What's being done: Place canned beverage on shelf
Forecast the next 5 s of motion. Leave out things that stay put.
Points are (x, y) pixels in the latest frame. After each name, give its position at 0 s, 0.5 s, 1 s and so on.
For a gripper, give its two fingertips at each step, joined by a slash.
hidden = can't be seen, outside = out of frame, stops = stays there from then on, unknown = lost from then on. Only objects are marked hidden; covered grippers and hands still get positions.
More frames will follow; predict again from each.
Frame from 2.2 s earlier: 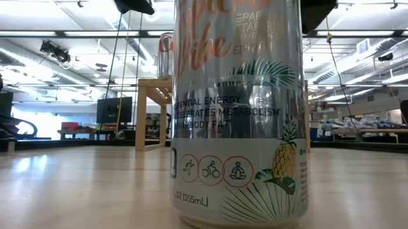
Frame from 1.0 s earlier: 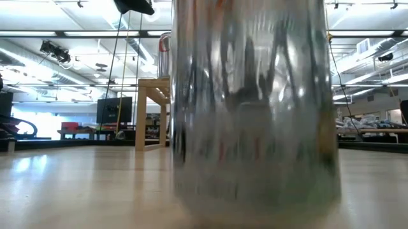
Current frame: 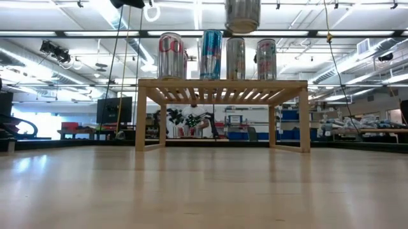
tall silver Tropical Vibe can: (243, 3) (245, 18) (246, 26) (244, 42) (240, 51) stops
robot's left gripper: (142, 6)/outside (148, 3)/outside (152, 13)/outside (152, 13)/outside (151, 14)/outside (151, 14)/outside (151, 14)/outside (151, 14)/outside (149, 16)/outside stops
robot's right gripper: outside outside/(232, 10) (244, 0)/(236, 17) (237, 30)/(232, 42) (234, 38)/(229, 50) (235, 35)/(231, 47) (237, 37)/(232, 49) (235, 41)/(231, 51) (235, 38)/(231, 48) (238, 20)/(234, 31) (235, 14)/(231, 26)

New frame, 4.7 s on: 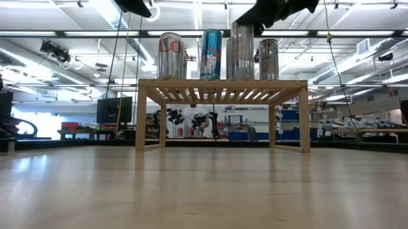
robot's right gripper: (235, 19)/(232, 29) (236, 10)/(233, 23) (249, 1)/(247, 15) (248, 10)/(256, 20) (245, 25)/(257, 34) (243, 31)/(257, 37) (236, 26)/(247, 36) (235, 26)/(247, 35) (237, 28)/(251, 37) (232, 38)/(247, 44) (229, 38)/(244, 46)

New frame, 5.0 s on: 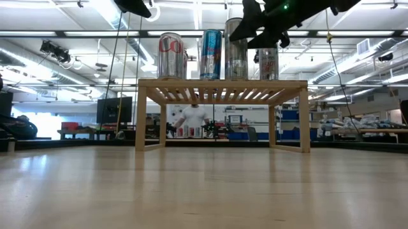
robot's right gripper: (229, 38)/(244, 46) (229, 40)/(241, 47) (230, 36)/(239, 44) (237, 33)/(240, 42) (241, 29)/(239, 39) (247, 30)/(243, 38) (241, 38)/(238, 46) (241, 37)/(238, 47) (241, 35)/(238, 47) (244, 26)/(240, 37) outside/(247, 16)

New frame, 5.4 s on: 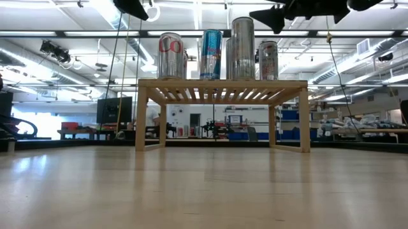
robot's right gripper: outside/(248, 12) outside/(251, 11) (252, 3)/(250, 14) outside/(250, 8) (252, 2)/(250, 13) (253, 18)/(257, 24) (254, 8)/(259, 17) (253, 21)/(267, 27) (249, 38)/(268, 41) (239, 46)/(261, 49) (236, 53)/(256, 56)

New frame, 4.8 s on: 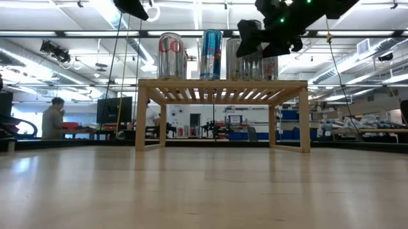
tall silver Tropical Vibe can: (251, 51) (248, 50) (251, 43) (251, 32) (254, 29) (255, 29) (246, 39) (245, 46) (246, 46) (243, 50) (243, 50)
robot's right gripper: (236, 54)/(258, 56) (238, 54)/(252, 55) (241, 44)/(253, 47) (244, 30)/(247, 37) (251, 24)/(246, 32) (254, 23)/(245, 31) (245, 36)/(238, 42) (243, 44)/(237, 50) (246, 42)/(238, 49) (240, 51)/(233, 59) (240, 51)/(234, 59)

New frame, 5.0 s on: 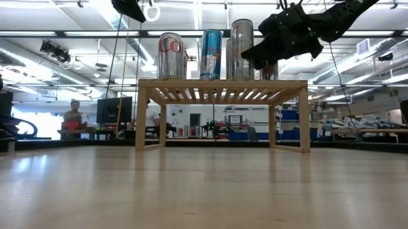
robot's right gripper: (240, 51)/(234, 59) (244, 40)/(239, 49) (246, 38)/(242, 46) (245, 34)/(241, 43) (244, 37)/(241, 44) (255, 30)/(252, 38) (268, 11)/(260, 26) (265, 26)/(263, 35) (242, 39)/(242, 39) (239, 48)/(239, 48) (243, 50)/(243, 50)

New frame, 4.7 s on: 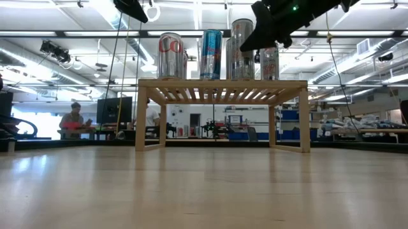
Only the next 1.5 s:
robot's left gripper: (146, 21)/(132, 5) (146, 21)/(132, 5) (146, 21)/(132, 5) (154, 13)/outside
robot's right gripper: (240, 48)/(240, 48) (244, 51)/(244, 51) (248, 55)/(248, 55) (253, 30)/(253, 31)

